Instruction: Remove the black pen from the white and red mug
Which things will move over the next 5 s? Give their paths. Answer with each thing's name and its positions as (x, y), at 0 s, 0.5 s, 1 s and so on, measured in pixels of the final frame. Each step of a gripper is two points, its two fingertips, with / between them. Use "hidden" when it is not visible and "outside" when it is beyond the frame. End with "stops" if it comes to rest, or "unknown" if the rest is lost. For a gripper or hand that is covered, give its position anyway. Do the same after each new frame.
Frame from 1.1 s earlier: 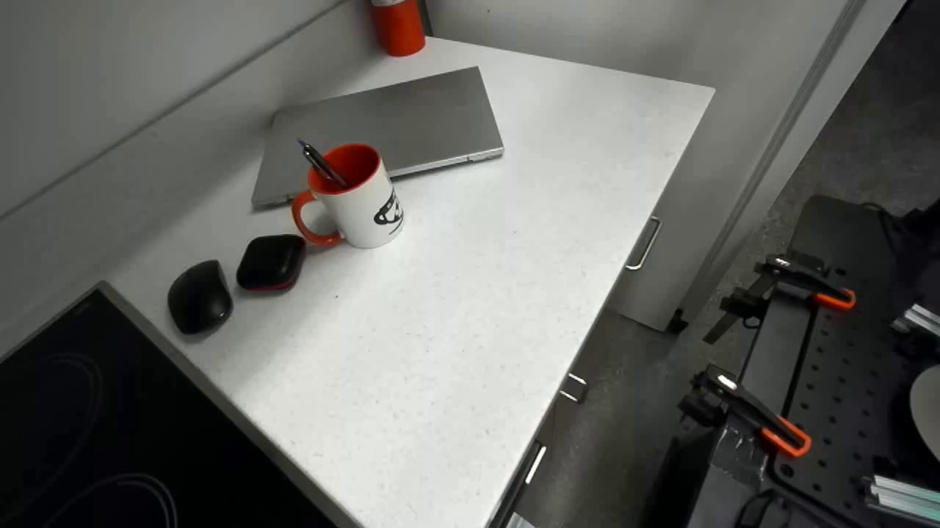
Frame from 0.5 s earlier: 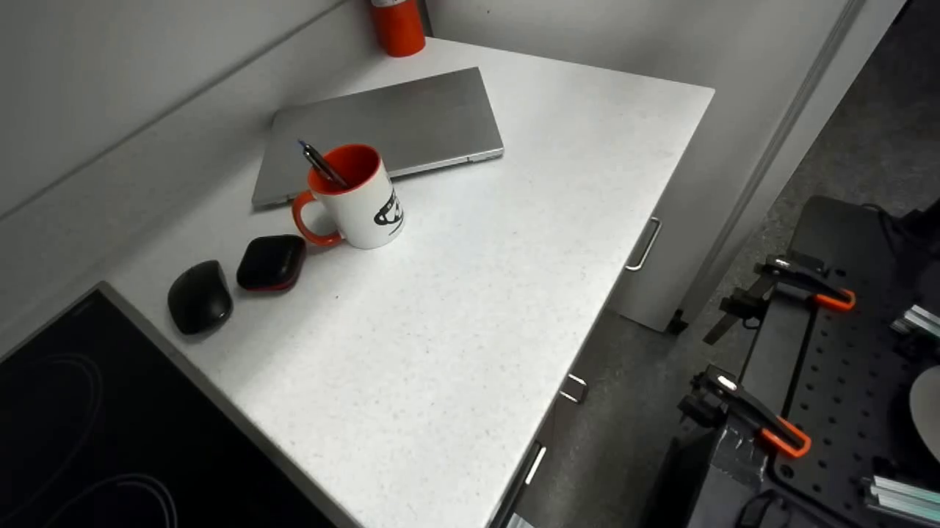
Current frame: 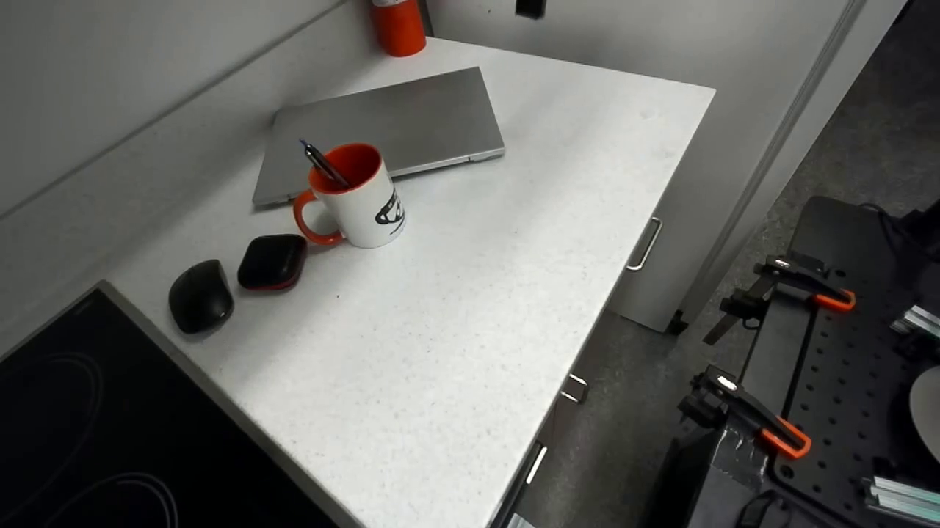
black pen: (336, 180) (336, 180) (336, 180) (336, 180) (336, 180) (336, 180) (336, 180) (338, 181) (337, 175) (333, 154) (376, 123)
gripper: outside/(534, 10) outside/(539, 6) (500, 25)/(450, 56) (367, 99)/(308, 137) (362, 112)/(304, 151) (361, 126)/(306, 163) (338, 129)/(281, 166) (319, 143)/(281, 168) (309, 151)/(306, 153) (286, 114)/(283, 116) (300, 51)/(297, 53)

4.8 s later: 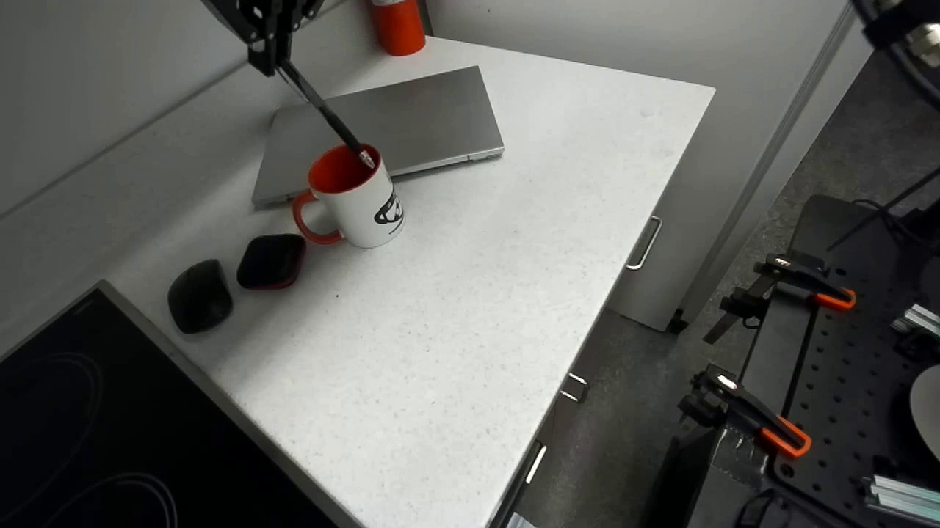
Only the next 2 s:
black pen: (325, 113) (451, 142) (532, 217) (537, 224) (536, 224)
gripper: (271, 63)/(268, 64) (398, 101)/(396, 103) (484, 191)/(482, 193) (500, 195)/(486, 207) (509, 168)/(466, 199)

